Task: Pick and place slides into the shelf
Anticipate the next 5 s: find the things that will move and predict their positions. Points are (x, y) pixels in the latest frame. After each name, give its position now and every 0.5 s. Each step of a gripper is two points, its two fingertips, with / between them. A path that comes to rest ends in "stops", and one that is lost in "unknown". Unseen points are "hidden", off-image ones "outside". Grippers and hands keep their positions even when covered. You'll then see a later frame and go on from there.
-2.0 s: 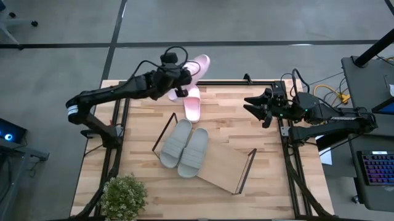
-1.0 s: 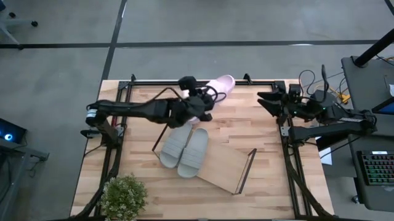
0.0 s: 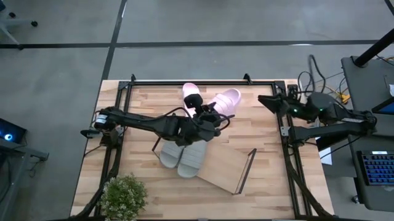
pink slide sandal: (218, 110) (218, 111) (218, 111) (218, 111) (217, 112) (215, 111) (218, 108) (223, 105) (227, 113) (228, 127) (230, 141)
robot's left gripper: (214, 102)/(214, 102) (214, 102)/(214, 102) (214, 102)/(214, 102) (214, 102)/(214, 102) (214, 102)/(214, 102) (214, 102)/(214, 102) (214, 101)/(216, 105) (208, 93)/(211, 100) (183, 73)/(190, 81) (175, 70)/(182, 78) (177, 70)/(184, 79)
robot's right gripper: (257, 100)/(257, 97) (248, 96)/(250, 97) (237, 96)/(239, 97) (231, 96)/(234, 98) (232, 96)/(233, 97) (231, 97)/(232, 98) (234, 93)/(234, 93) (244, 87)/(244, 87) (242, 95)/(242, 95) (240, 110)/(240, 110) (238, 118)/(238, 118)

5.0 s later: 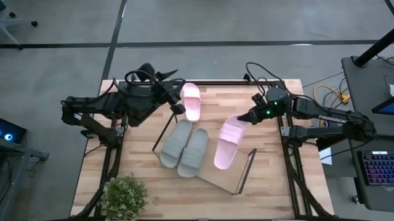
pink slide sandal: (230, 141) (227, 147) (223, 153) (220, 159) (213, 161) (212, 159) stops
robot's left gripper: (177, 70)/(184, 79) (173, 67)/(180, 76) (173, 67)/(180, 76) (173, 67)/(180, 76) (173, 67)/(180, 76) (173, 67)/(180, 75) (173, 66)/(180, 75) (173, 66)/(180, 75) (173, 67)/(180, 75) (173, 66)/(180, 75) (163, 61)/(171, 70)
robot's right gripper: (238, 118)/(238, 118) (232, 124)/(233, 124) (230, 132)/(230, 132) (226, 136)/(226, 136) (219, 138)/(219, 138) (218, 136)/(218, 136) (217, 135)/(218, 135) (217, 135)/(220, 135) (216, 133)/(220, 131) (211, 122)/(215, 118) (210, 106)/(213, 99)

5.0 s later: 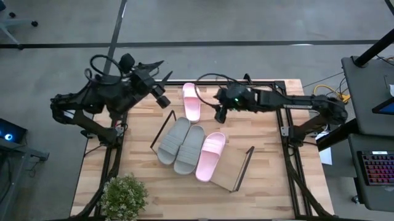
pink slide sandal: (191, 103) (191, 103) (191, 103) (191, 103) (191, 103) (191, 103) (191, 102) (191, 101) (192, 97) (192, 93) (193, 88)
robot's left gripper: (163, 61)/(171, 70) (152, 60)/(159, 69) (142, 60)/(148, 68) (139, 76)/(141, 86) (127, 78)/(127, 87) (118, 80)/(117, 90) (107, 79)/(105, 89) (102, 78)/(100, 87) stops
robot's right gripper: (210, 106)/(213, 99) (196, 104)/(198, 97) (189, 107)/(189, 99) (187, 102)/(187, 95) (188, 101)/(189, 94) (189, 99)/(191, 93) (189, 100)/(191, 93) (190, 94)/(192, 90) (190, 93)/(190, 93) (189, 86)/(189, 86) (196, 78)/(196, 78)

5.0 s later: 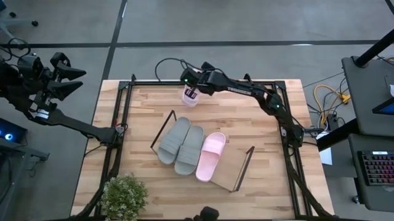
pink slide sandal: (193, 88) (202, 103) (210, 117) (217, 132) (220, 147) (226, 155) (229, 159) (228, 163) (226, 169) stops
robot's left gripper: (102, 78)/(100, 87) (102, 77)/(100, 87) (112, 79)/(110, 88) (117, 83)/(116, 92) (114, 82)/(112, 91) (115, 82)/(114, 91) (114, 82)/(113, 91) (113, 81)/(112, 91) (111, 81)/(110, 90) (108, 80)/(106, 89) (108, 80)/(106, 89)
robot's right gripper: (196, 78)/(196, 78) (205, 80)/(205, 80) (224, 105)/(224, 105) (223, 120)/(224, 120) (227, 135)/(227, 135) (235, 143)/(235, 143) (236, 146)/(236, 146) (235, 153)/(235, 152) (230, 157)/(230, 157) stops

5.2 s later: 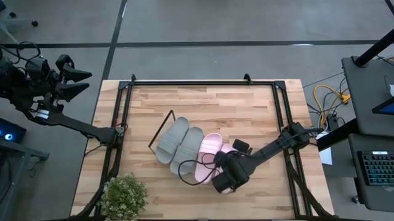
robot's left gripper: (108, 80)/(106, 89) (108, 80)/(106, 89) (108, 80)/(106, 89) (108, 80)/(106, 89) (108, 80)/(106, 89) (108, 80)/(106, 89) (109, 81)/(108, 90) (107, 77)/(106, 87) (105, 77)/(105, 79) (120, 81)/(120, 81) (133, 84)/(133, 84)
robot's right gripper: (230, 156)/(230, 156) (230, 156)/(230, 156) (229, 155)/(229, 155) (233, 153)/(233, 153) (233, 154)/(233, 154) (231, 157)/(234, 154) (214, 155)/(219, 150) (165, 137)/(165, 137) (179, 93)/(179, 93) (228, 96)/(228, 96) (262, 102)/(262, 102)

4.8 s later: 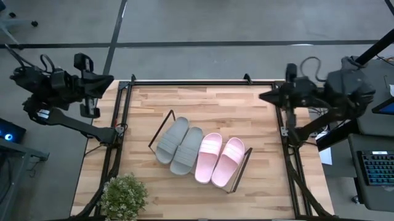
robot's left gripper: (130, 84)/(130, 84) (131, 84)/(131, 84) (134, 85)/(134, 85) (134, 87)/(134, 87) (134, 86)/(134, 86) (138, 89)/(138, 89) (142, 93)/(142, 93) (160, 113)/(160, 113) (181, 114)/(181, 114) (167, 101)/(167, 101) (154, 110)/(154, 110)
robot's right gripper: (255, 98)/(255, 97) (262, 111)/(262, 111) (249, 100)/(249, 100) (266, 95)/(266, 95) (271, 98)/(271, 98) (266, 115)/(266, 115) (253, 128)/(253, 128) (251, 128)/(251, 128) (255, 119)/(255, 119) (256, 118)/(256, 118) (258, 116)/(258, 116)

